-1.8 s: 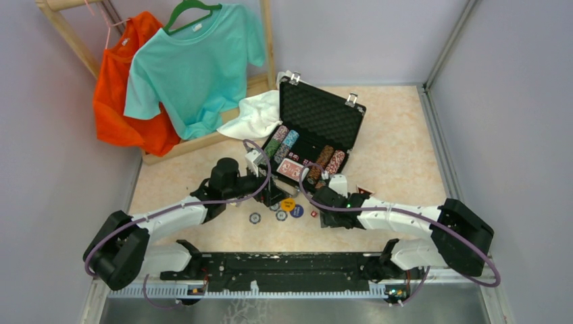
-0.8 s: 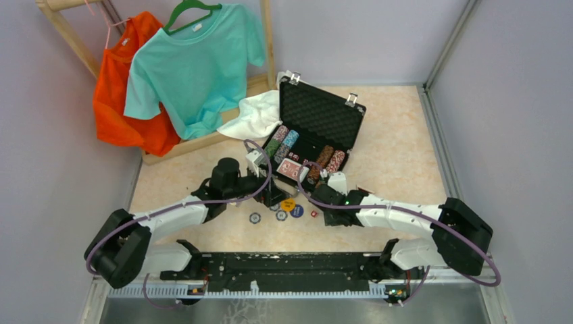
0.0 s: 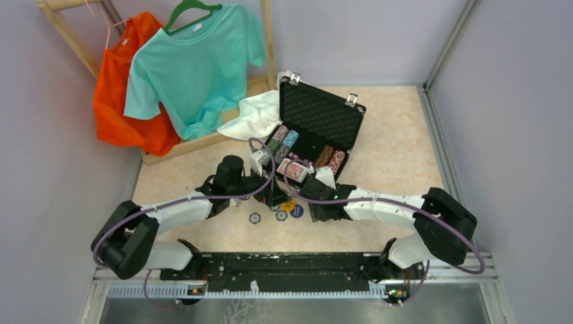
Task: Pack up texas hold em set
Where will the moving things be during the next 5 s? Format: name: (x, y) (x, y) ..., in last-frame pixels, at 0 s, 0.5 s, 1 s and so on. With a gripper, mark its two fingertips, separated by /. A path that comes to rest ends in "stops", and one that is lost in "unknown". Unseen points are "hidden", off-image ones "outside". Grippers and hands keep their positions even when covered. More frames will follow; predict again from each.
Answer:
robot's left gripper: (278, 189)/(291, 197) (277, 188)/(290, 197) (277, 188)/(290, 196) (277, 188)/(289, 196) (277, 188)/(289, 196) (278, 189)/(290, 197) (283, 192)/(294, 196) (291, 192)/(301, 192) (297, 197)/(305, 192) (298, 190)/(306, 186) (295, 171)/(304, 170)
robot's right gripper: (318, 213)/(334, 209) (315, 214)/(330, 211) (315, 214)/(327, 211) (318, 216)/(330, 213) (319, 216)/(329, 214) (322, 216)/(330, 214) (319, 209)/(328, 207) (315, 201)/(324, 198) (312, 197)/(321, 194) (334, 185)/(350, 185) (366, 161)/(390, 172)

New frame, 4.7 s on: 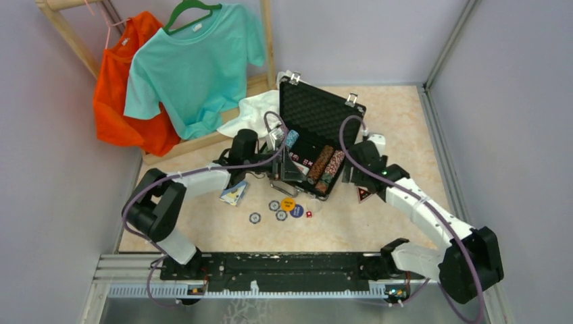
black poker chip: hidden hidden hidden hidden hidden (409, 183) (409, 183) (406, 181) hidden hidden (395, 174)
robot's left gripper: (296, 179)/(306, 178) (297, 172)/(307, 171) (300, 171)/(311, 169) (301, 172)/(311, 171) (301, 174)/(311, 172) (301, 174)/(311, 173) (301, 175)/(311, 173) (302, 175)/(311, 173) (302, 174)/(312, 172) (291, 177)/(300, 176) (285, 174)/(293, 174)
robot's right gripper: (349, 175)/(369, 178) (381, 160)/(402, 175) (395, 178)/(411, 193) (402, 183)/(414, 197) (408, 181)/(417, 192) (410, 179)/(417, 188) (406, 174)/(418, 188) (403, 173)/(414, 183) (395, 172)/(405, 180) (390, 180)/(391, 181) (392, 174)/(392, 174)

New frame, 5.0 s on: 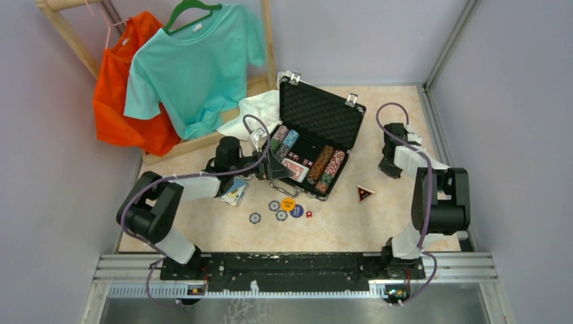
black poker chip: (395, 174) (395, 174) (391, 178) (377, 200) stops
robot's right gripper: (390, 175)/(391, 175) (400, 170)/(400, 170) (395, 174)/(395, 174) (373, 198)/(373, 199) (371, 196)/(373, 197) (391, 197)/(391, 197) (386, 199)/(387, 199) (377, 193)/(388, 199) (366, 199)/(380, 205) (369, 200)/(383, 206) (371, 201)/(385, 208)

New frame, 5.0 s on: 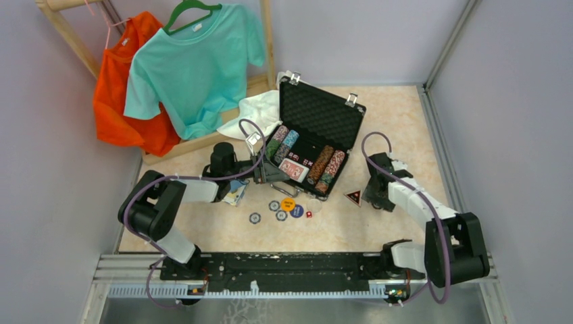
black poker chip: (376, 203) (376, 203) (376, 203) (375, 203) (374, 203) (372, 203) (371, 203) hidden (340, 189) hidden (341, 194)
robot's right gripper: (371, 201)/(385, 208) (373, 197)/(385, 204) (372, 197)/(384, 204) (370, 197)/(383, 204) (369, 200)/(379, 205) (369, 201)/(378, 206) (368, 201)/(377, 205) (357, 192)/(366, 195) (335, 187)/(345, 188) (317, 183)/(327, 183) (309, 184)/(319, 183)

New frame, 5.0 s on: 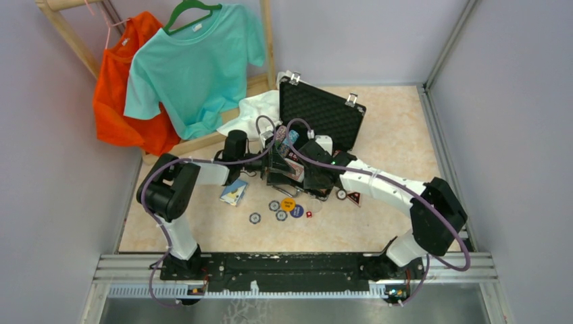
robot's right gripper: (309, 183)/(318, 183) (331, 179)/(344, 181) (340, 190)/(357, 191) (334, 191)/(352, 188) (334, 196)/(352, 191) (334, 197)/(351, 192) (334, 198)/(350, 192) (334, 198)/(346, 194) (334, 198)/(345, 194) (333, 199)/(346, 195) (332, 199)/(349, 195)

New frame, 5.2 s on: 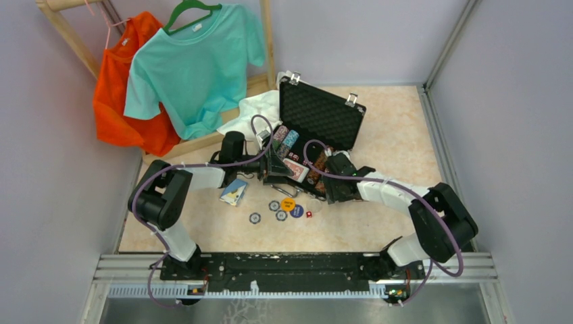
red card deck: (294, 170) (294, 170) (294, 170) (294, 170) (291, 170) (287, 171) (283, 172) stops
robot's right gripper: (331, 200)/(348, 196) (332, 199)/(344, 197) (332, 200)/(349, 196) (332, 200)/(349, 195) (331, 200)/(347, 194) (319, 195)/(335, 190) (320, 195)/(336, 190) (326, 195)/(343, 192) (328, 196)/(344, 193) (328, 193)/(341, 191) (330, 194)/(340, 193)

